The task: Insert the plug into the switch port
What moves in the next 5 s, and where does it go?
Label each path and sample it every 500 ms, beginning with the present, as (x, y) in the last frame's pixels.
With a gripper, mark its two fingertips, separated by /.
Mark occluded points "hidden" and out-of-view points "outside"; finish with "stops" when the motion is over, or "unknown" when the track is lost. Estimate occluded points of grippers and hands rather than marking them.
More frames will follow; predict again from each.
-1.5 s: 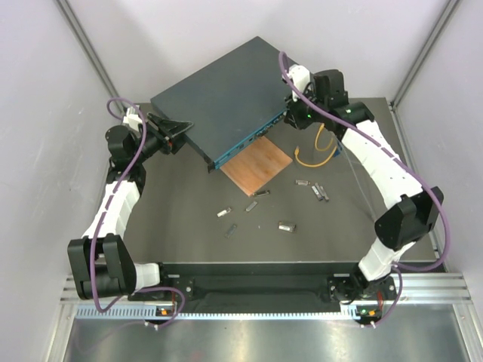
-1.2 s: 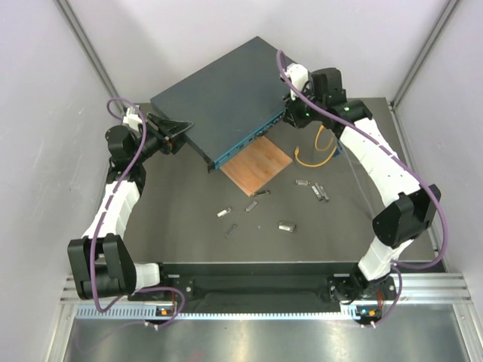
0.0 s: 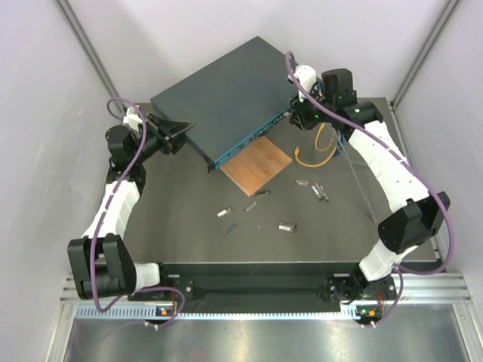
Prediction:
robot's left gripper: (192, 132)/(192, 124) (192, 132)/(192, 123) (191, 132)/(192, 123) (191, 132)/(192, 123) (191, 132)/(192, 124) (191, 132)/(191, 124) (191, 133)/(191, 124) (189, 133)/(190, 123) (155, 136)/(155, 121) (141, 155)/(152, 150) (145, 157)/(154, 151)
robot's right gripper: (291, 121)/(295, 118) (289, 118)/(291, 117) (287, 117)/(288, 117) (285, 117)/(286, 117) (283, 120)/(283, 120) (284, 120)/(284, 120) (283, 121)/(283, 121) (283, 121)/(285, 120) (276, 135)/(294, 118) (289, 194)/(300, 175) (280, 233)/(280, 217)

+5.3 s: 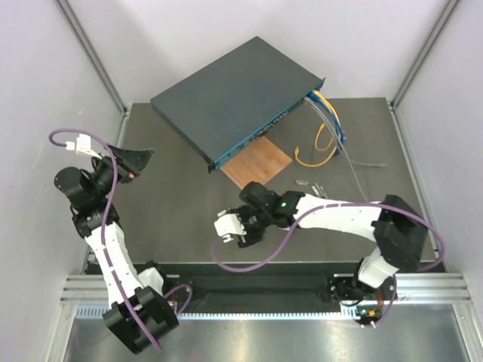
silver transceiver module: hidden hidden hidden hidden (252, 191) (288, 138) (303, 123) hidden hidden (293, 158) (291, 201)
robot's left gripper: (145, 156)/(153, 149) (146, 156)/(153, 150) (146, 158)/(154, 150) (144, 152)/(150, 144) (145, 103)/(160, 107) (249, 104)/(269, 115) (288, 133)/(308, 148) (297, 130)/(307, 137) (300, 134)/(300, 134) (291, 169)/(291, 169) (286, 217)/(286, 217)
robot's right gripper: (244, 240)/(238, 223) (235, 240)/(227, 229) (232, 238)/(229, 235) (240, 241)/(239, 240) (251, 180)/(251, 178) (300, 127)/(301, 126) (311, 119)/(312, 119) (306, 121)/(306, 122) (301, 123)/(307, 124) (319, 162)/(336, 136) (318, 215)/(314, 191)

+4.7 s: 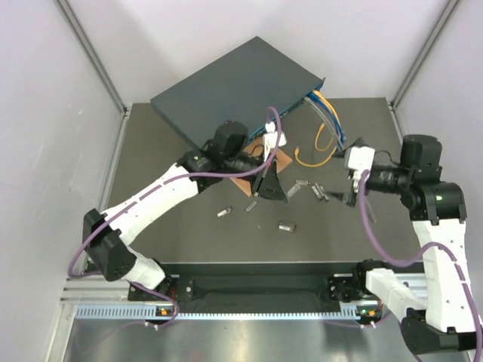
silver transceiver module: (292, 192) (289, 210) hidden hidden (288, 202) hidden hidden hidden hidden (291, 206) (293, 182)
robot's left gripper: (289, 200)/(289, 200) (286, 222)/(286, 222) (287, 223)/(287, 223) (286, 223)/(289, 223) (281, 201)/(286, 202) (285, 218)/(287, 218) (286, 218)/(286, 218) (286, 219)/(286, 219) (286, 219)/(287, 219) (291, 193)/(297, 199) (243, 111)/(259, 119)
robot's right gripper: (324, 190)/(332, 156) (307, 223)/(300, 203) (293, 218)/(289, 210) (293, 215)/(292, 213) (296, 214)/(296, 211) (289, 209)/(289, 206) (297, 208)/(296, 200) (296, 209)/(294, 200) (295, 206)/(294, 205) (300, 206)/(300, 205) (304, 194)/(305, 193)

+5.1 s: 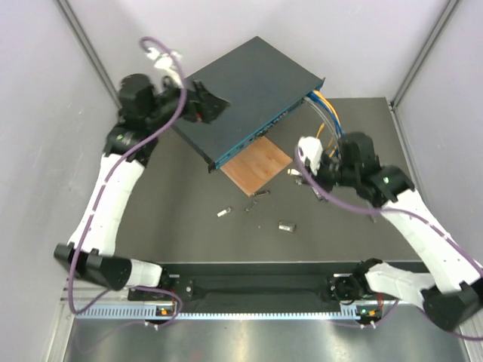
silver transceiver module: (294, 173) (288, 137) (286, 131) (285, 126) (284, 126) (284, 126) (284, 125) (284, 125) (283, 125) (283, 125) hidden
robot's left gripper: (210, 99)/(229, 102) (166, 141)/(178, 131) (185, 143)/(191, 131) (202, 145)/(207, 137) stops
robot's right gripper: (304, 178)/(305, 178) (296, 143)/(297, 142) (294, 137)/(295, 137) (290, 134)/(290, 134) (288, 135)/(289, 135) (289, 135)/(289, 135) (290, 132)/(291, 132) (288, 133)/(289, 133) (287, 133)/(288, 133) (285, 131)/(286, 130) (283, 128)/(283, 128)

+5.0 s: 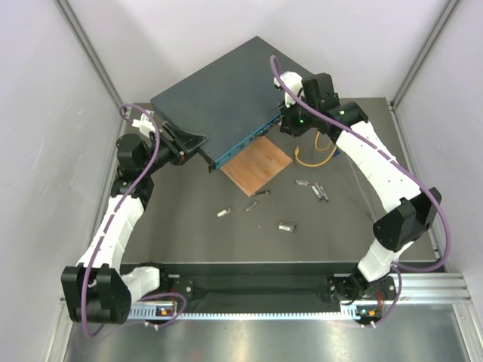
robot's left gripper: (202, 145)/(207, 137) (202, 145)/(207, 137) (202, 146)/(207, 138) (202, 146)/(207, 138) (202, 146)/(207, 138) (202, 145)/(206, 137) (201, 145)/(205, 136) (200, 144)/(203, 136) (182, 137)/(190, 127) (173, 129)/(184, 121) (173, 130)/(184, 121)
robot's right gripper: (283, 128)/(283, 128) (277, 125)/(280, 124) (281, 131)/(293, 121) (289, 127)/(293, 124) (282, 125)/(284, 124) (279, 124)/(279, 124) (278, 123)/(278, 123) (275, 133)/(291, 121) (295, 185)/(304, 167) (292, 216)/(293, 208) (266, 195)/(268, 185)

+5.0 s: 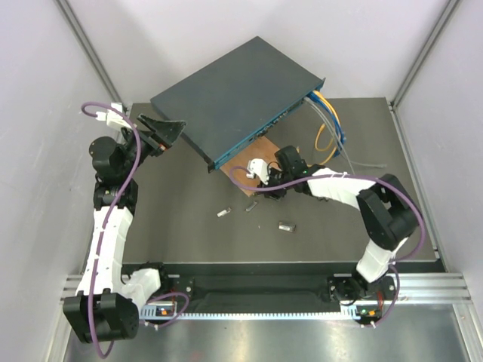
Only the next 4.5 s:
dark metal transceiver module: (262, 193) (262, 193) (262, 193) hidden (274, 184) (277, 188) (276, 206) (272, 206) (271, 209) (271, 212)
robot's left gripper: (173, 130)/(183, 121) (173, 130)/(184, 121) (174, 130)/(184, 121) (169, 123)/(178, 113) (174, 115)/(188, 120) (252, 150)/(256, 182) (271, 185)/(263, 210) (271, 202)/(267, 211) (266, 210)/(265, 211) (265, 211)/(265, 212)
robot's right gripper: (265, 195)/(268, 185) (260, 191)/(262, 183) (264, 197)/(265, 193) (275, 201)/(275, 200) (281, 185)/(281, 184) (279, 191)/(279, 190) (276, 207)/(276, 206) (272, 210)/(272, 209) (273, 219)/(272, 214) (272, 220)/(271, 216)

